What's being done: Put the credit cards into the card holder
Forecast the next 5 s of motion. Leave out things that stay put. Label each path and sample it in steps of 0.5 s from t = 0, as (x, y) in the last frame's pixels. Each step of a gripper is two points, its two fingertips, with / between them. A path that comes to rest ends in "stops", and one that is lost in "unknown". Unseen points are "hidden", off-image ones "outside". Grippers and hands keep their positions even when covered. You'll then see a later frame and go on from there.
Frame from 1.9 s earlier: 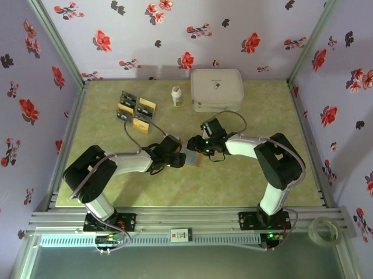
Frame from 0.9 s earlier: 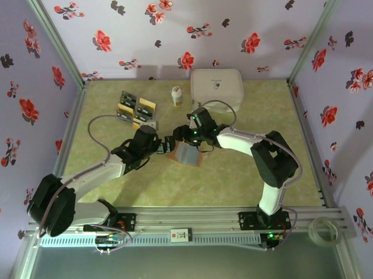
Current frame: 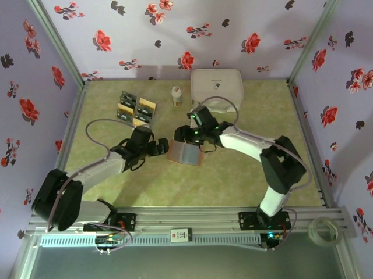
clear stand with black and gold cards: (136, 112) (136, 112) (136, 112) (136, 112) (136, 112) (136, 112) (136, 112) (137, 112) (139, 113) (140, 113) (152, 116)
black VIP credit card: (124, 116) (124, 116) (124, 116) (124, 116) (124, 116) (124, 116) (124, 116) (125, 116) (127, 117) (129, 117) (139, 121)
robot's left gripper: (146, 146)/(164, 143) (157, 135)/(176, 136) (158, 143)/(176, 146) (158, 152)/(176, 154) (156, 154)/(176, 155) (118, 112)/(136, 105) (100, 110)/(113, 98) (109, 105)/(118, 93) (116, 102)/(123, 91) (123, 104)/(129, 93) (135, 108)/(141, 98)
robot's right gripper: (176, 137)/(184, 139) (198, 149)/(207, 150) (203, 154)/(211, 155) (204, 156)/(210, 157) (202, 153)/(210, 154) (198, 141)/(208, 142) (198, 143)/(207, 144) (198, 143)/(208, 144) (199, 144)/(209, 145) stops

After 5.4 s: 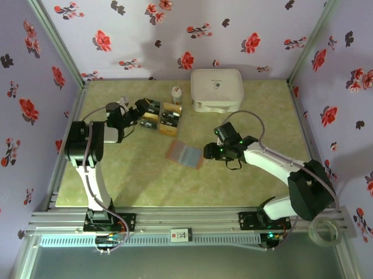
clear stand with black and gold cards: (161, 117) (170, 121) (180, 124) (183, 125) stops
black VIP credit card: (149, 124) (157, 127) (167, 131) (171, 133) stops
robot's left gripper: (143, 112)/(149, 103) (151, 115)/(157, 106) (159, 119)/(166, 111) (159, 122)/(166, 113) (149, 119)/(158, 110) (139, 133)/(154, 123) (128, 144)/(143, 133) (122, 150)/(137, 138) (123, 153)/(137, 140) stops
robot's right gripper: (207, 153)/(217, 154) (208, 157)/(214, 159) (208, 158)/(208, 158) (207, 159)/(207, 159) (210, 161)/(217, 160) (204, 135)/(215, 134) (177, 132)/(185, 128) (171, 133)/(177, 128) (172, 135)/(177, 129) (171, 134)/(175, 130) (171, 132)/(172, 131)

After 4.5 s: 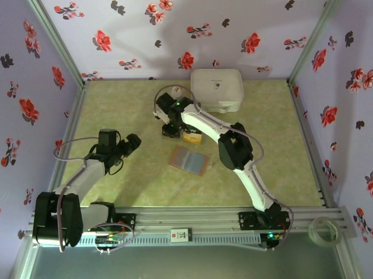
brown card holder with clear sleeves: (189, 160) (189, 160) (189, 160) (189, 160) (189, 160) (189, 160) (189, 161) (194, 163) stops
black VIP credit card: (171, 133) (171, 133) (170, 132) (169, 127) (186, 134) (202, 145) (211, 149) (211, 149) (209, 151) (207, 152) (205, 154)
robot's left gripper: (124, 154)/(137, 141) (124, 154)/(137, 141) (125, 154)/(138, 141) (125, 151)/(139, 139) (139, 144)/(155, 136) (163, 147)/(181, 144) (174, 155)/(193, 155) (173, 169)/(192, 168) (164, 152)/(184, 150) (165, 143)/(184, 143) (165, 148)/(184, 151)
robot's right gripper: (171, 134)/(175, 130) (171, 132)/(172, 131) (170, 131)/(170, 131) (167, 125)/(167, 125) (186, 132)/(186, 132) (207, 146)/(207, 146) (217, 147)/(217, 147) (217, 147)/(217, 147) (214, 148)/(214, 148) (212, 151)/(212, 151) (209, 153)/(209, 153)

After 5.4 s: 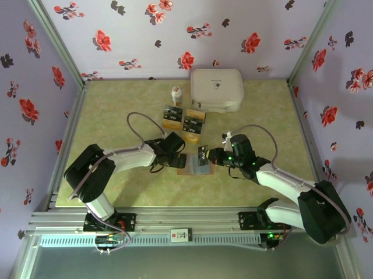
black VIP credit card: (203, 156) (203, 158) (202, 158) (201, 159) (199, 159) (198, 160) (196, 162) stops
robot's right gripper: (208, 154)/(208, 154) (207, 156)/(207, 156) (207, 156)/(207, 156) (206, 157)/(206, 157) (204, 157)/(204, 157) (204, 158)/(204, 158) (200, 161)/(200, 161) stops

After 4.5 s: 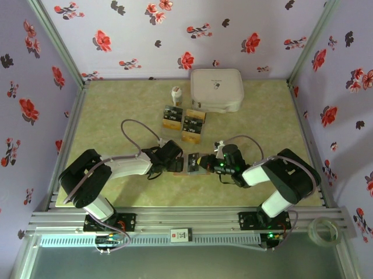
robot's left gripper: (158, 162)/(178, 163) (158, 162)/(178, 163) (158, 162)/(178, 163) (155, 160)/(175, 161) (153, 160)/(173, 159) (153, 160)/(173, 160) (153, 160)/(173, 160) (153, 160)/(173, 160) (153, 160)/(173, 160) (152, 161)/(172, 161) (150, 164)/(170, 165)
robot's right gripper: (198, 161)/(198, 161) (199, 162)/(199, 162) (197, 162)/(197, 162) (193, 159)/(197, 161) (196, 161)/(198, 162) (198, 163)/(198, 163) (199, 162)/(199, 162) (198, 163)/(198, 163) (195, 159)/(201, 161) (204, 157)/(205, 157) (205, 160)/(205, 160)

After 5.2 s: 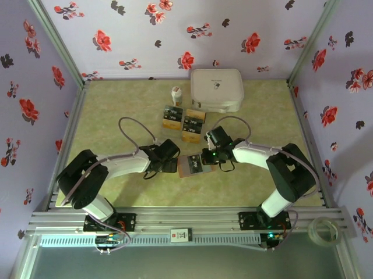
black VIP credit card: (195, 164) (192, 165) (189, 166) (187, 166) (187, 166) (186, 166) (184, 166) (182, 166) stops
robot's right gripper: (203, 160)/(203, 160) (200, 163)/(200, 163) (195, 164)/(195, 164) (197, 162)/(200, 161) (196, 162)/(197, 162) (193, 163)/(193, 163) (189, 163)/(189, 163) (187, 162)/(189, 161) (188, 161)/(188, 161) (187, 163)/(187, 163) (187, 160)/(188, 160)

